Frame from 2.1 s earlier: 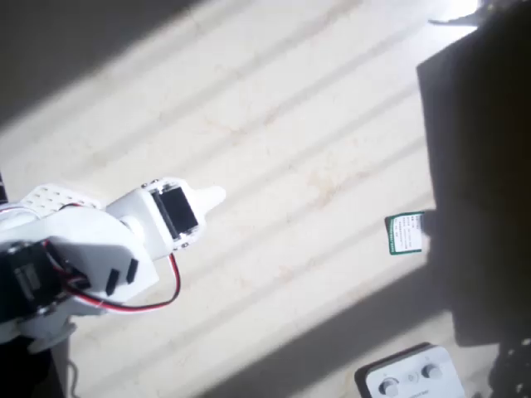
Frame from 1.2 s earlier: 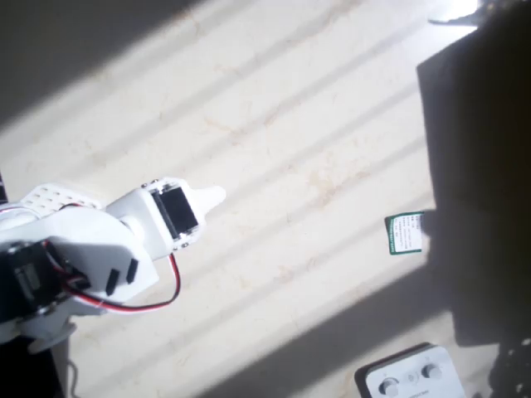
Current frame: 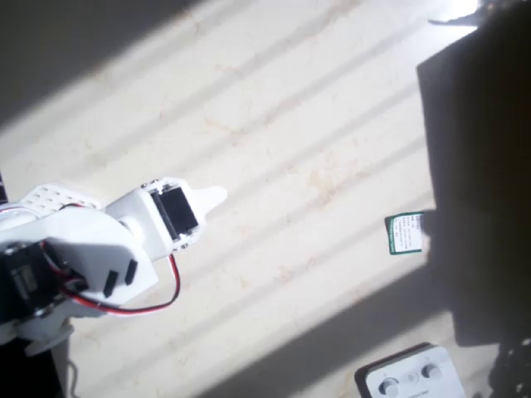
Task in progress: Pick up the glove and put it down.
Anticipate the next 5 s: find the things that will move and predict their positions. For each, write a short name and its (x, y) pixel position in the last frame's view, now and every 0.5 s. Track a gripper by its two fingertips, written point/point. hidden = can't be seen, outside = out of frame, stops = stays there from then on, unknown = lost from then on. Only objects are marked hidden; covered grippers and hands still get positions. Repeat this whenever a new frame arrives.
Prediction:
gripper: (216, 195)/(216, 195) (232, 193)/(232, 193) (352, 85)/(352, 84) outside outside outside outside outside outside outside outside

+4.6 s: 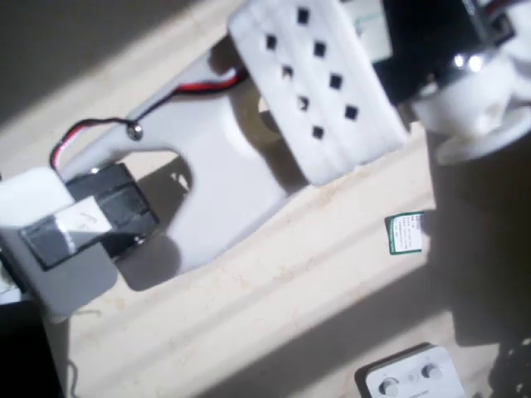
white fabric work glove: hidden hidden (476, 258) (454, 252) (449, 252) hidden hidden (448, 253) stops
gripper: outside (524, 236)/outside (456, 277)/(462, 277) (424, 264)/(429, 264) (403, 262)/(440, 259) (448, 259)/(508, 253) (440, 123)/(503, 94) (428, 121)/(450, 111) (429, 121)/(429, 121) (429, 121)/(429, 121) outside

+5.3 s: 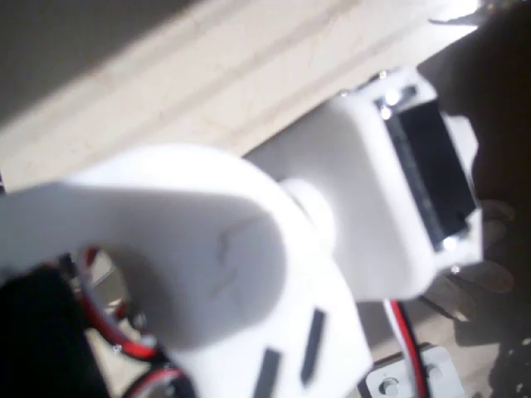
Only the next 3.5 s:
gripper: (430, 138)/(431, 137) (264, 187)/(264, 187) (246, 190)/(246, 190) (239, 189)/(239, 189) (233, 190)/(233, 190) (217, 195)/(217, 195) stops

